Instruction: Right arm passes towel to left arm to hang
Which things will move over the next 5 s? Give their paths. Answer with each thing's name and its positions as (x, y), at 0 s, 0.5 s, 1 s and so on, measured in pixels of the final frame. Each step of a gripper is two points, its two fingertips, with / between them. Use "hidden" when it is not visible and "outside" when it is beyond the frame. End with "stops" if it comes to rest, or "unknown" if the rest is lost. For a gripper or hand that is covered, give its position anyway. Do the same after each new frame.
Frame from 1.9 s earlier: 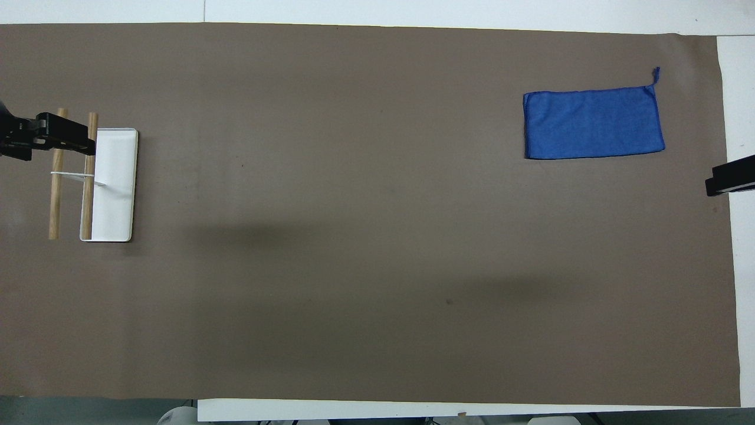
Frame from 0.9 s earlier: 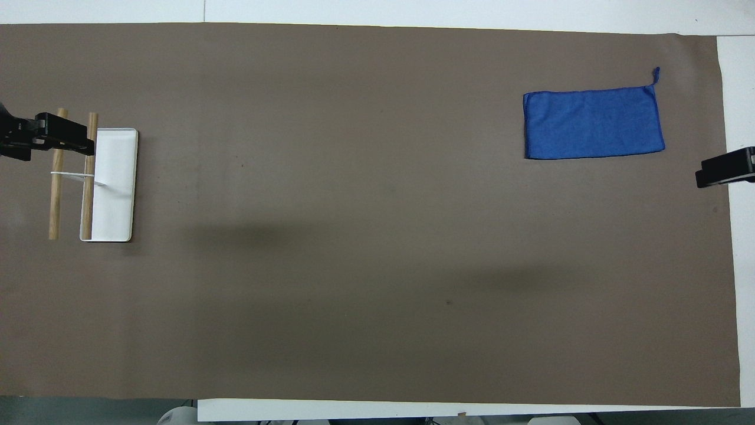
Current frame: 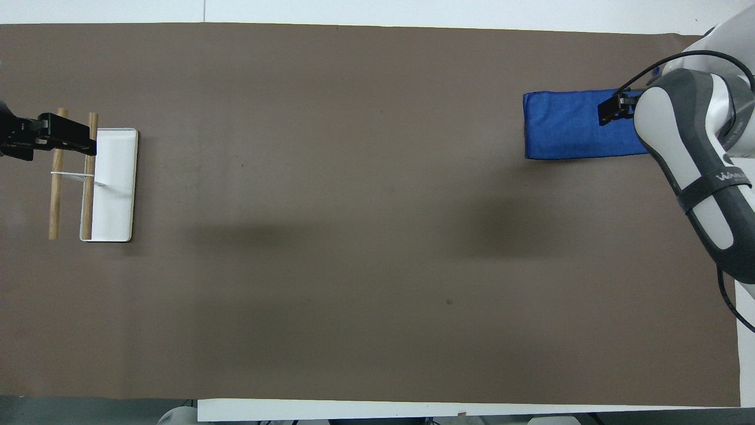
blue towel: (593, 123) (593, 123) (593, 123) (593, 123) (591, 122) (559, 140) (481, 154) (390, 163) (327, 170) (305, 175) (302, 176)
robot's left gripper: (89, 148)/(30, 153) (90, 148)/(31, 153) (90, 148)/(31, 153) (90, 148)/(31, 153) (90, 148)/(31, 153) (91, 148)/(32, 153) (105, 142)/(47, 157) (164, 134)/(125, 180) (222, 139)/(212, 196) (251, 133)/(250, 187) (268, 138)/(268, 191)
robot's right gripper: (647, 118)/(601, 120) (625, 116)/(583, 117) (611, 117)/(574, 121) (606, 119)/(574, 124) (590, 121)/(584, 122) (569, 130)/(567, 130) (491, 133)/(490, 132) (417, 134)/(415, 132) (347, 145)/(346, 143) (327, 150)/(326, 148) (328, 151)/(327, 149)

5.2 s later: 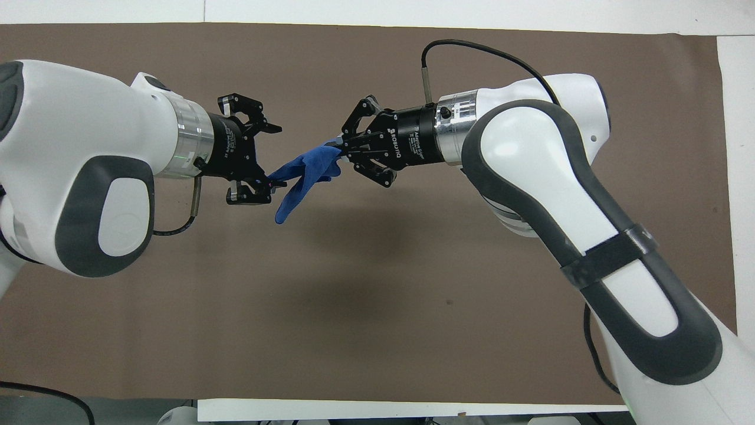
blue towel: (302, 176) (304, 174) (308, 171) (310, 170) (295, 164) (233, 161) (151, 169) (83, 174) (64, 176) (62, 177) (70, 178)
robot's left gripper: (275, 131)/(279, 182) (287, 131)/(293, 172) (291, 146)/(293, 158) (290, 151)/(290, 152) (271, 144)/(271, 145) (214, 146)/(214, 147) (118, 157)/(119, 159) (36, 164)/(36, 165) outside outside outside
robot's right gripper: (328, 151)/(327, 149) (328, 151)/(327, 149) (328, 151)/(327, 149) (331, 157)/(325, 141) (375, 167)/(350, 120) (564, 133)/(520, 116) (710, 139)/(646, 134) outside/(713, 160) outside/(729, 191) outside/(723, 195) outside/(714, 196)

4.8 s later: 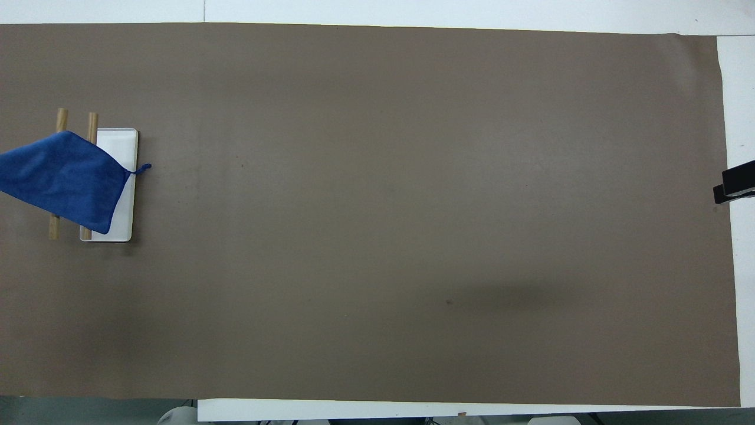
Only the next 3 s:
blue towel: (65, 178) (75, 178) (87, 181) stops
robot's left gripper: outside (2, 164)/outside (14, 152)/outside (60, 137)/(9, 156) (84, 134)/(26, 139) (88, 147)/(29, 151) (86, 149)/(28, 153)

